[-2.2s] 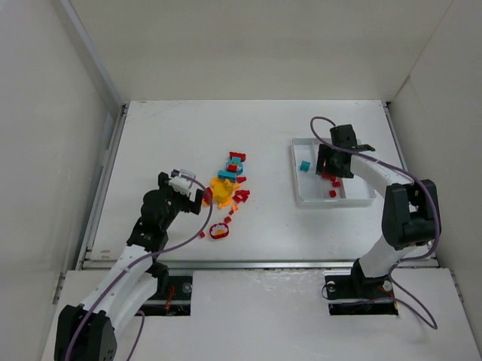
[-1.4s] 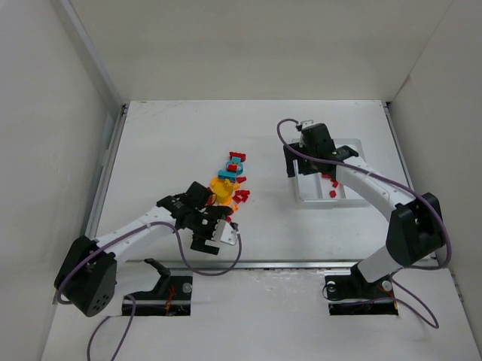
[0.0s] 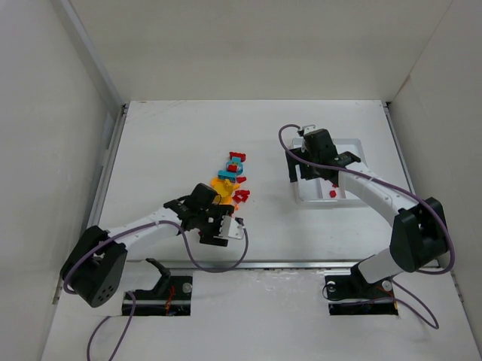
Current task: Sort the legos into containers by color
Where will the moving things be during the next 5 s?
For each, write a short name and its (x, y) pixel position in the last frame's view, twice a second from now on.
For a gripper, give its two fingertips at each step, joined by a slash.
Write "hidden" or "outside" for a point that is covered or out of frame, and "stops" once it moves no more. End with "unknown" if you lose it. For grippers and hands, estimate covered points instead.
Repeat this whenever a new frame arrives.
red rounded lego with flower print: hidden hidden (236, 168) (237, 165) (237, 164) (284, 150) (321, 146) stops
robot's left gripper: (225, 219)/(221, 239) (225, 223)/(223, 234) (230, 171)/(234, 183) (231, 161)/(237, 172) (230, 158)/(238, 173) (214, 166)/(236, 187) (196, 182)/(220, 198) (191, 182)/(216, 196) (189, 180)/(215, 194) (183, 182)/(203, 190) (181, 181)/(204, 190)
robot's right gripper: (290, 175)/(312, 170) (290, 176)/(312, 170) (258, 162)/(273, 153) (235, 173)/(246, 166) (230, 168)/(234, 166) (279, 144)/(285, 144) (323, 144)/(330, 148) (318, 146)/(332, 154) (308, 145)/(326, 148) (247, 191)/(258, 183) (239, 195)/(250, 187)

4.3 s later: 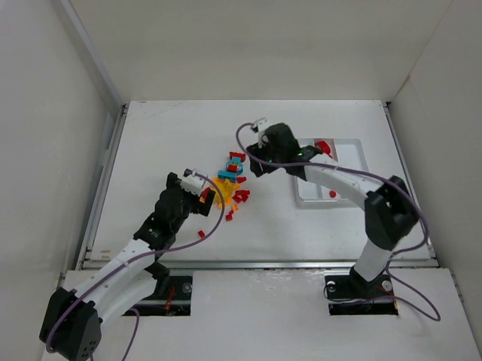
narrow red lego brick: (245, 193) (245, 193) (245, 193) (259, 185) hidden (327, 180) stops
robot's left gripper: (184, 182)/(210, 193) (181, 181)/(204, 190) (181, 182)/(203, 190) (181, 182)/(204, 191) (185, 182)/(207, 193) (200, 191)/(216, 210) (206, 216)/(194, 236) (206, 231)/(197, 240) (205, 230)/(203, 232) (213, 223)/(211, 226) (234, 158)/(236, 162)
robot's right gripper: (252, 168)/(265, 161) (240, 190)/(250, 183) (241, 193)/(245, 190) (250, 185)/(253, 183) (327, 157)/(331, 158) (321, 172)/(338, 176) (318, 163)/(336, 167) (319, 172)/(337, 175) (320, 171)/(338, 174) (318, 171)/(336, 173) (261, 158)/(273, 154)

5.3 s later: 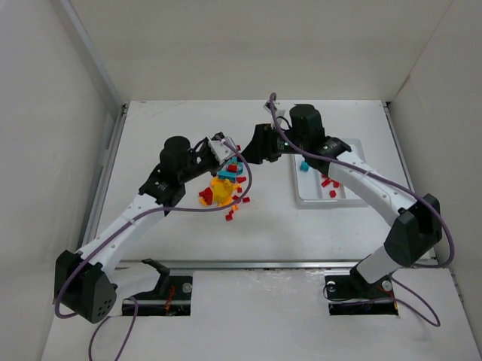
tiny red lego brick: (238, 148) hidden hidden hidden hidden (319, 161) hidden (319, 158) stops
robot's left gripper: (234, 148)/(236, 152) (234, 149)/(236, 153) (233, 152)/(235, 155) (224, 146)/(242, 171) (197, 183)/(220, 199) (189, 184)/(214, 196) (179, 180)/(206, 190) (174, 180)/(202, 187) stops
robot's right gripper: (237, 158)/(247, 156) (234, 154)/(240, 153) (233, 152)/(235, 152) (239, 156)/(241, 156) (322, 155)/(325, 155) (316, 155)/(332, 158) (276, 165)/(292, 161) (248, 192)/(259, 187) (242, 197)/(251, 193) (241, 201)/(249, 197) (247, 195)/(251, 193)

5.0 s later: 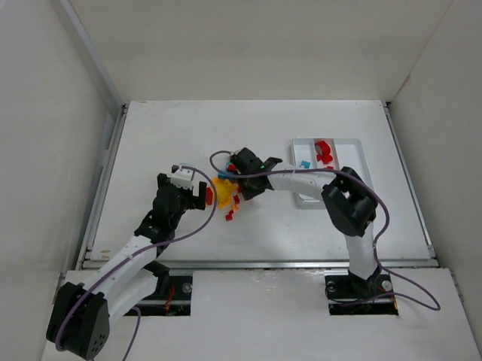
small red lego brick: (249, 198) hidden (324, 166) stops
small red lego brick: (236, 199) (236, 199) (236, 199) (236, 199) (236, 199) (236, 199) hidden hidden hidden (333, 170) (333, 169)
robot's left gripper: (176, 183)/(203, 189) (178, 182)/(205, 187) (178, 182)/(205, 187) (177, 182)/(204, 186) (173, 179)/(201, 183) (168, 178)/(197, 181) (167, 178)/(195, 180) (167, 178)/(195, 180) (176, 175)/(203, 186) (195, 185)/(212, 206) (199, 186)/(211, 206)
robot's right gripper: (247, 195)/(252, 193) (323, 156)/(328, 157) (324, 158)/(335, 163) (272, 171)/(283, 167) (240, 199)/(246, 196) (230, 200)/(237, 196) (233, 201)/(238, 198) (238, 198)/(241, 197) (317, 150)/(320, 150) (322, 166)/(334, 169) (317, 158)/(331, 159)

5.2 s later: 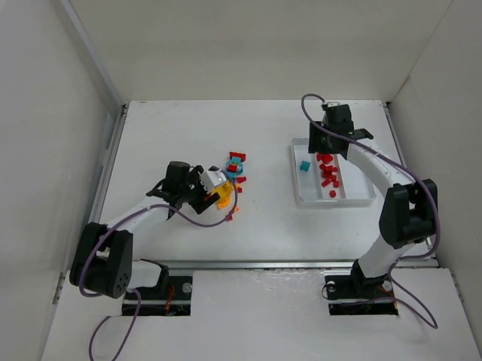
large red lego piece: (206, 196) hidden hidden hidden hidden hidden (225, 177) (229, 171) (232, 165) stops
large yellow lego piece: (222, 190) (224, 190) (233, 169) (238, 168) (239, 170) (252, 182) (262, 192) stops
robot's left gripper: (202, 185)/(211, 201) (208, 188)/(211, 196) (217, 169)/(221, 177) (224, 166)/(229, 175) (224, 167)/(229, 176) (216, 171)/(222, 179) (224, 171)/(230, 178) (227, 167)/(234, 171) (232, 163)/(237, 168) stops
robot's right gripper: (310, 149)/(324, 149) (303, 149)/(317, 148) (251, 154)/(270, 144) (231, 170)/(245, 162) (232, 173)/(239, 168) (265, 165)/(275, 166) (250, 191)/(267, 189) (240, 186)/(253, 167) (240, 181)/(250, 166) (238, 177)/(240, 174) (230, 181)/(243, 165)

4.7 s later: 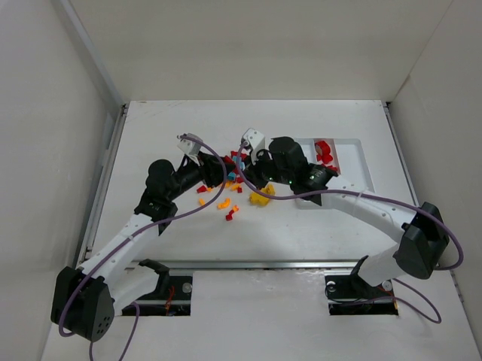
large red lego piece: (230, 162) (230, 163) (230, 162) (230, 162) (290, 160) (327, 166) (326, 172) stops
robot's left gripper: (229, 159)/(234, 164) (230, 161)/(236, 166) (229, 161)/(235, 165) (220, 153)/(238, 166) (209, 158)/(232, 170) (195, 176)/(220, 185) stops
robot's right gripper: (239, 175)/(239, 175) (230, 181)/(242, 165) (231, 174)/(235, 168) (233, 174)/(237, 169) (271, 151)/(277, 149) (325, 162)/(331, 163) (321, 172)/(329, 173) (318, 173)/(332, 175) (323, 170)/(334, 172) (326, 170)/(337, 171) (302, 160)/(318, 158)

